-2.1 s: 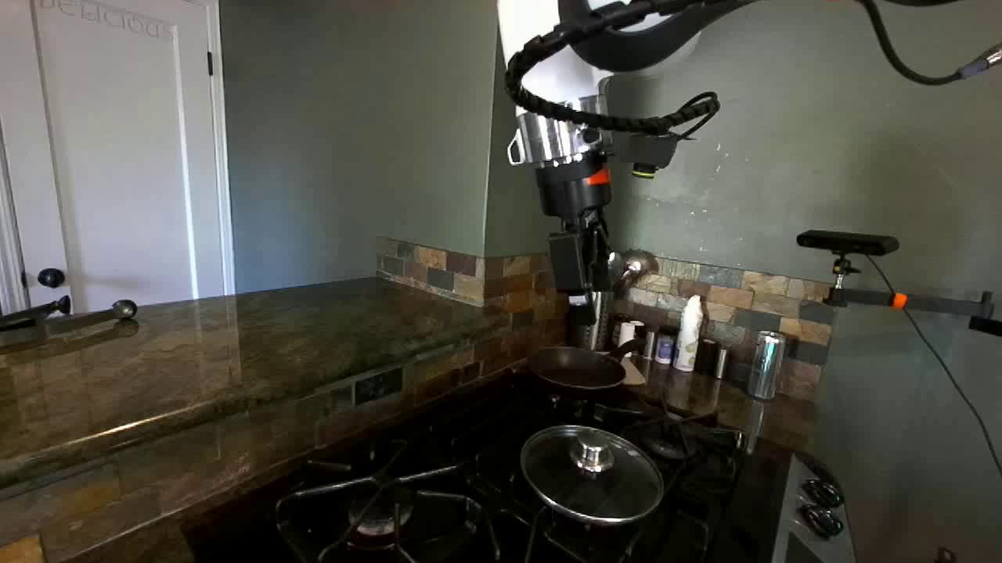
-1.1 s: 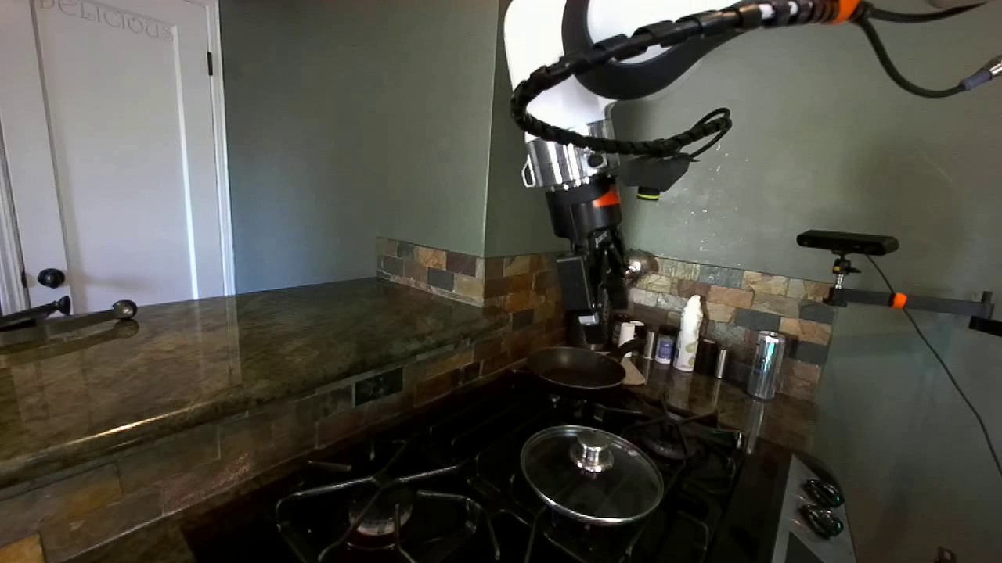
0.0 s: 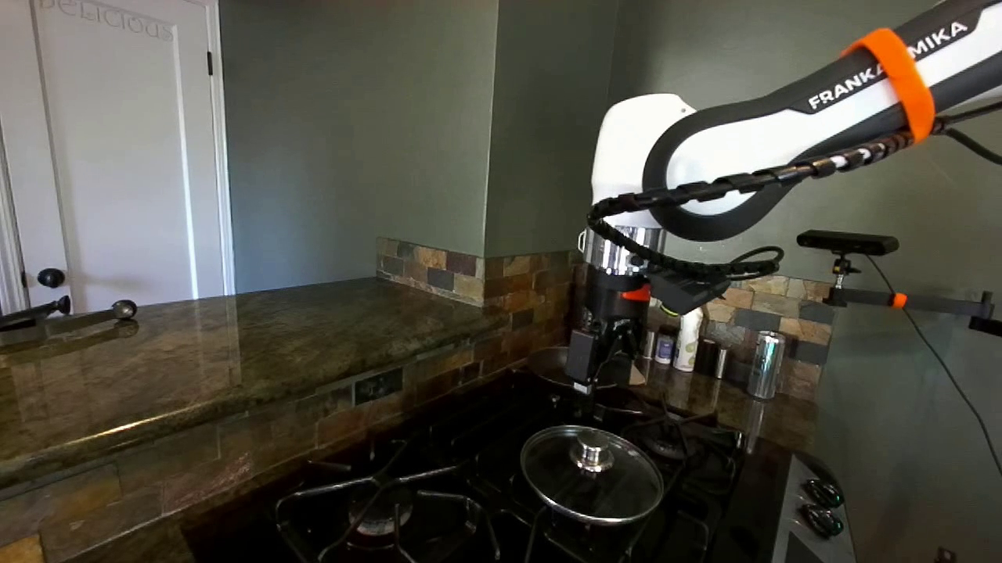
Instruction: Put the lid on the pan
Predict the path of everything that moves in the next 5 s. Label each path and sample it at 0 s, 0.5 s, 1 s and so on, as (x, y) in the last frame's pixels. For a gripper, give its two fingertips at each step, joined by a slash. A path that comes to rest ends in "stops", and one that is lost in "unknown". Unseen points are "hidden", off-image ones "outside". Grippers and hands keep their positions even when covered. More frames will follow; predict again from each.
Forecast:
gripper: (619, 385)/(586, 409) (632, 404)/(599, 427) (627, 417)/(593, 440) (619, 429)/(585, 454) (618, 436)/(585, 462) (611, 438)/(579, 464) (608, 442)/(578, 466) (609, 440)/(578, 465) (608, 440)/(578, 463) (602, 447)/(585, 461) (599, 437)/(582, 450)

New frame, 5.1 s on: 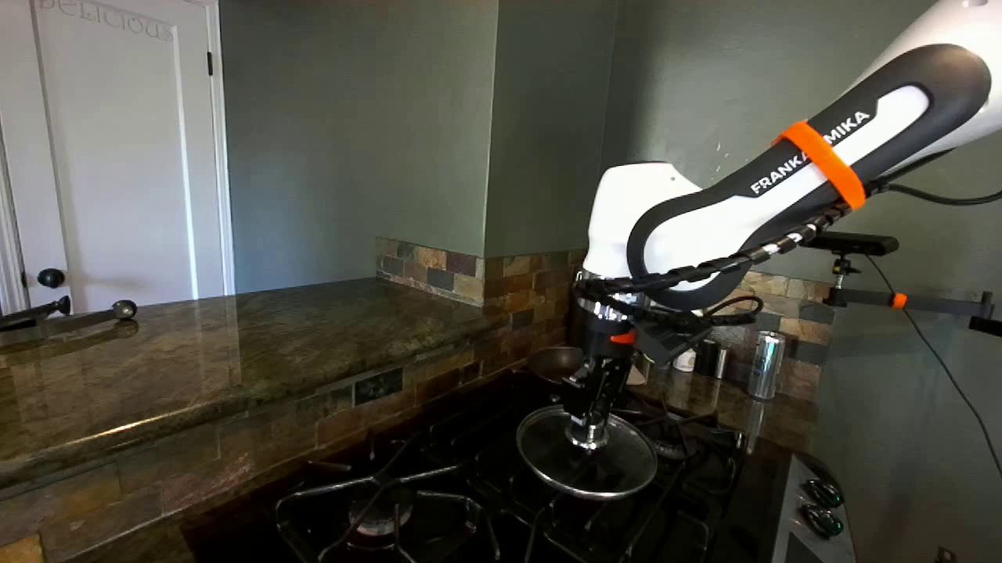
glass lid with metal knob: (587, 450) (600, 409) (603, 408) (609, 383) (608, 364) (606, 345) (597, 348) (587, 352) (578, 357) stops
gripper: (598, 424)/(581, 437) (612, 382)/(595, 392) (613, 383)/(596, 394) (620, 363)/(602, 371) (628, 343)/(608, 347) (620, 330)/(600, 331) (604, 330)/(583, 331) (592, 338)/(572, 338) (590, 344)/(570, 343) (592, 349)/(571, 348) (595, 351)/(574, 350)

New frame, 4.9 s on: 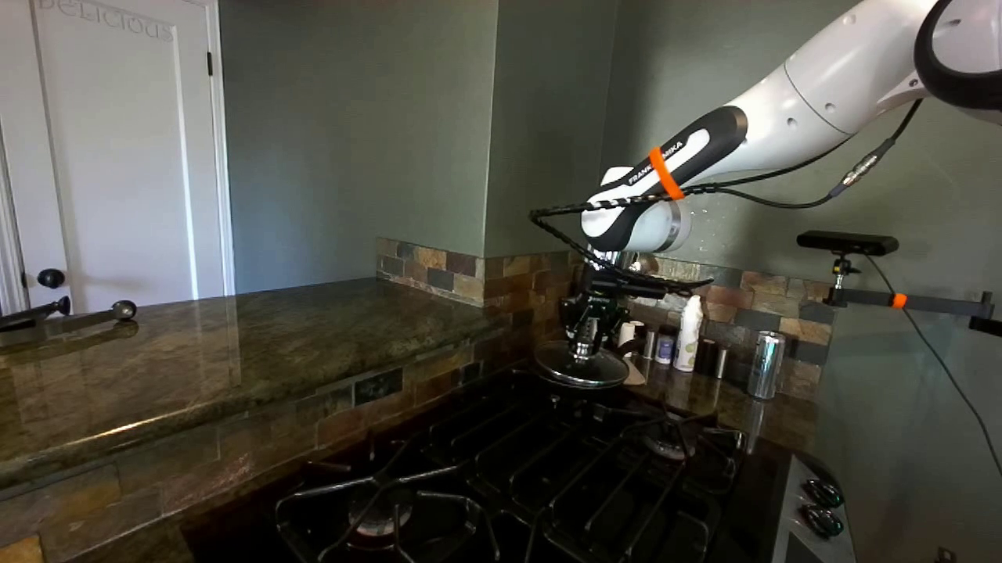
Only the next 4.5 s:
gripper: (595, 351)/(574, 350) (594, 353)/(573, 351) (587, 352)/(567, 349) (585, 353)/(564, 351) (586, 354)/(565, 352) (590, 356)/(567, 354) (595, 346)/(554, 343) (593, 334)/(553, 332) (610, 318)/(572, 323) (621, 295)/(584, 302)

